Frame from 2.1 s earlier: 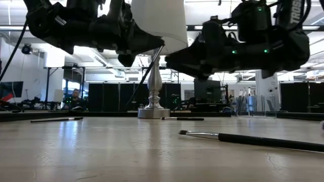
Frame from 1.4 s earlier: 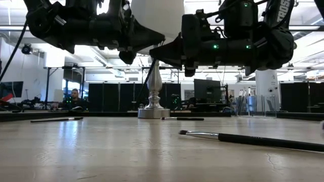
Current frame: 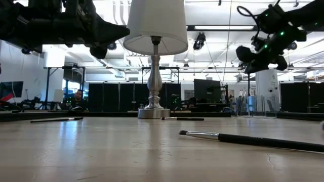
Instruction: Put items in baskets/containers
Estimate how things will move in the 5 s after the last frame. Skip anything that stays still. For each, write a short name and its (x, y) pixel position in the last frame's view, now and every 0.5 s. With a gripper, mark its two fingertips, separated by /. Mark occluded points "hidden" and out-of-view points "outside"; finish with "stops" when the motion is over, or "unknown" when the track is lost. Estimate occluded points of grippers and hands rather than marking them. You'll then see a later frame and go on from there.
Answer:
thin black makeup brush: (249, 89) (248, 98) (250, 101) (251, 102) stops
black brush with silver ferrule: (256, 141) (256, 141) (256, 141) (256, 141) (256, 141) (256, 141) (256, 141) (256, 141) (256, 141) (262, 137) (255, 120)
robot's left gripper: (128, 32)/(128, 32) (128, 33)/(128, 33) (128, 33)/(128, 33) (128, 35)/(128, 35) (123, 49)/(123, 49) (92, 77)/(92, 77) (90, 80)/(90, 80) stops
robot's right gripper: (245, 73)/(245, 74) (243, 87)/(243, 87) (245, 89)/(246, 89) (243, 85)/(249, 86) (239, 71)/(239, 71) (228, 58)/(228, 59) (199, 85)/(201, 87) (197, 106)/(204, 110) (200, 122)/(207, 124) (218, 139)/(220, 138) (226, 114)/(226, 114)

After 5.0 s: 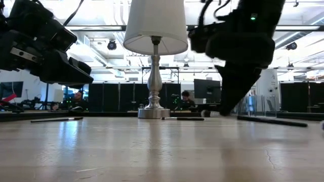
black brush with silver ferrule: (255, 120) (241, 126) (240, 127) (239, 128) (234, 112) (225, 82) (223, 79) (221, 77) (232, 74) (245, 81) (247, 91)
robot's left gripper: (89, 80)/(89, 80) (93, 76)/(93, 76) (91, 78)/(91, 78) (91, 78)/(91, 78) (91, 78)/(91, 78) (92, 73)/(92, 73) (91, 74)/(91, 74) (91, 74)/(91, 74) stops
robot's right gripper: (226, 114)/(226, 114) (208, 83)/(208, 83) (200, 106)/(204, 107) (198, 129)/(199, 127) (192, 104)/(192, 104) (207, 57)/(207, 57) (244, 55)/(244, 55) (224, 56)/(224, 56) (221, 55)/(221, 55) (246, 67)/(247, 67) (244, 76)/(244, 76)

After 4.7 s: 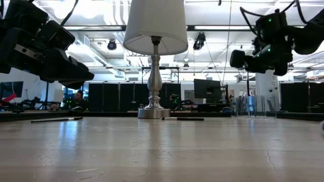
black brush with silver ferrule: (248, 86) (246, 94) (247, 103) stops
robot's left gripper: (91, 77)/(91, 77) (90, 78)/(90, 78) (94, 78)/(94, 78) (98, 71)/(98, 71) (109, 84)/(109, 83) (95, 94)/(96, 94) (76, 106)/(81, 107) (72, 113)/(76, 114) (73, 118)/(76, 118) (75, 117)/(76, 117) (81, 112)/(81, 112)
robot's right gripper: (246, 71)/(247, 71) (243, 77)/(244, 77) (239, 78)/(244, 78) (229, 74)/(231, 74) (223, 71)/(223, 71) (220, 68)/(221, 68) (219, 65)/(219, 65) stops

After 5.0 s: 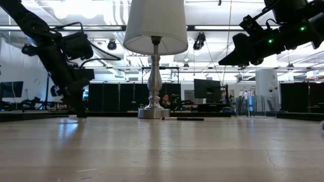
black eyebrow comb brush: (57, 116) (73, 102) (112, 66) (134, 40) (144, 34) (145, 31) (144, 31) (171, 36) (217, 54) (249, 74) (258, 86)
robot's left gripper: (81, 112)/(81, 112) (101, 94)/(101, 94) (129, 45)/(129, 45) (143, 13)/(143, 13) (153, 4)/(153, 4) (152, 1)/(152, 1) (152, 2)/(152, 2) (146, 8)/(145, 6) (124, 30)/(124, 30) stops
robot's right gripper: (219, 64)/(219, 64) (220, 66)/(220, 66) (206, 53)/(206, 53) (171, 37)/(171, 38) (152, 18)/(152, 25) (150, 11)/(150, 15) (147, 14)/(147, 15) (166, 20)/(166, 20) (220, 43)/(220, 43) (249, 65)/(249, 65) (256, 79)/(257, 80)

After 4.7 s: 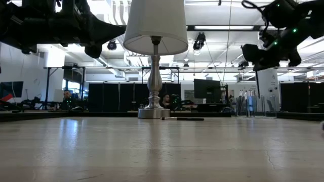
black eyebrow comb brush: (257, 81) (259, 89) (261, 96) (262, 101) stops
thick powder brush: (323, 125) (323, 125) (323, 125) (323, 125) (323, 125) (323, 125) (323, 125) hidden hidden hidden (301, 98)
robot's left gripper: (123, 31)/(123, 31) (123, 31)/(123, 31) (123, 31)/(123, 31) (123, 31)/(123, 31) (120, 42)/(120, 42) (109, 72)/(109, 72) (109, 81)/(109, 81) (108, 81)/(108, 81) (107, 81)/(107, 81) (107, 81)/(107, 81) (109, 78)/(109, 78)
robot's right gripper: (254, 70)/(255, 70) (257, 84)/(257, 84) (258, 90)/(258, 90) (253, 89)/(259, 90) (256, 79)/(259, 80) (246, 68)/(246, 68) (291, 78)/(292, 79) outside outside outside (267, 89)/(268, 89)

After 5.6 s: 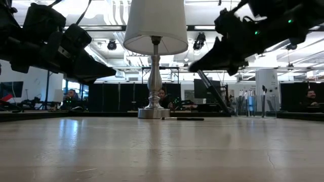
thick powder brush: (212, 89) (248, 66) (254, 72) (260, 77) (262, 85) (261, 89) (262, 91) (266, 98) stops
robot's left gripper: (113, 73)/(113, 73) (114, 74)/(114, 74) (114, 74)/(114, 74) (114, 75)/(114, 75) (114, 75)/(114, 75) (113, 76)/(113, 76) (113, 76)/(113, 76) (113, 78)/(113, 78) (108, 84)/(108, 84) (45, 78)/(45, 78) outside
robot's right gripper: (194, 68)/(194, 68) (243, 51)/(243, 51) (249, 55)/(249, 55) (256, 64)/(256, 64) (259, 71)/(260, 71) (259, 77)/(259, 77) (260, 77)/(260, 78) (258, 78)/(262, 80) (251, 71)/(255, 72) (246, 67)/(246, 67) (241, 64)/(241, 64)

